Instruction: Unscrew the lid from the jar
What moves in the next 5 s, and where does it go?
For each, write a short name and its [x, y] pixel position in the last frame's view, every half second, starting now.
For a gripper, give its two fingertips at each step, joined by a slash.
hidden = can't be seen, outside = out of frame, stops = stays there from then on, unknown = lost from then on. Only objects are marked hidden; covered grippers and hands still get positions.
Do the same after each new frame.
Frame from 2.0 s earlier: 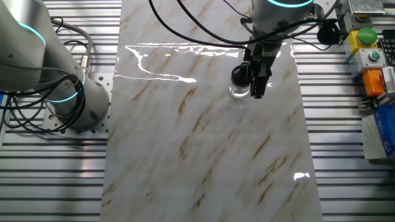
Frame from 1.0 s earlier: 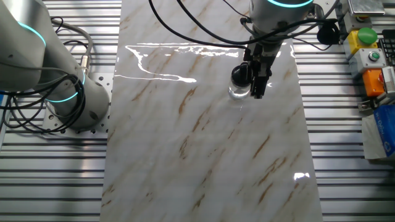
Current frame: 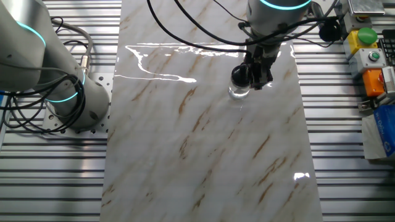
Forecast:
gripper: [250, 72]/[254, 89] [251, 80]/[251, 81] [251, 81]/[251, 81] [252, 81]/[252, 81] [251, 81]/[251, 81] [251, 80]/[251, 80] [251, 81]/[251, 81] [251, 81]/[251, 81] [243, 79]/[243, 79] [236, 70]/[236, 70] [235, 53]/[241, 59]

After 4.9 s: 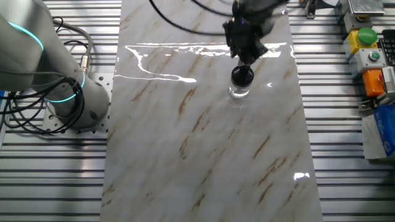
gripper: [235, 54]/[241, 60] [236, 46]/[249, 54] [229, 45]/[257, 58] [226, 52]/[258, 67] [229, 58]/[261, 72] [230, 59]/[257, 72] [232, 59]/[255, 73] [232, 59]/[255, 73] [231, 59]/[254, 74] [233, 60]/[255, 75] [232, 65]/[255, 79]

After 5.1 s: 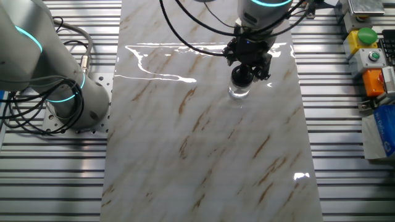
gripper: [232, 65]/[255, 79] [234, 66]/[256, 80] [234, 69]/[256, 84] [232, 69]/[254, 84] [230, 69]/[251, 85] [230, 69]/[250, 85] [232, 71]/[248, 84] [233, 71]/[248, 84] [232, 71]/[248, 84] [232, 72]/[249, 83] [231, 74]/[250, 81]

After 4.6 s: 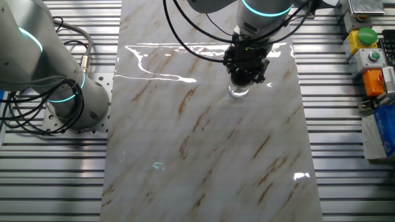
gripper: [231, 73]/[250, 82] [231, 74]/[250, 81] [230, 75]/[251, 80] [230, 77]/[251, 78] [232, 78]/[252, 75] [232, 80]/[251, 73] [233, 81]/[250, 71] [234, 81]/[249, 69] [235, 82]/[248, 69] [238, 81]/[250, 67] [239, 80]/[251, 66]

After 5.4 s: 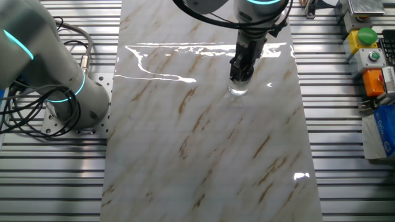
black lid: [243, 70] [243, 67] [245, 65] [247, 63] stops
gripper: [239, 79]/[250, 64] [238, 77]/[251, 62] [238, 73]/[254, 61] [238, 70]/[258, 63] [238, 66]/[260, 65] [239, 63]/[261, 68] [241, 61]/[261, 69] [242, 60]/[260, 70] [243, 58]/[257, 72] stops

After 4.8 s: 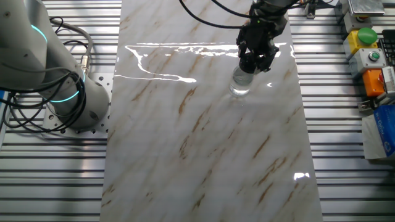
gripper: [242, 58]/[255, 72] [239, 59]/[252, 73] [238, 60]/[252, 73] [237, 60]/[251, 73] [236, 61]/[250, 73] stops

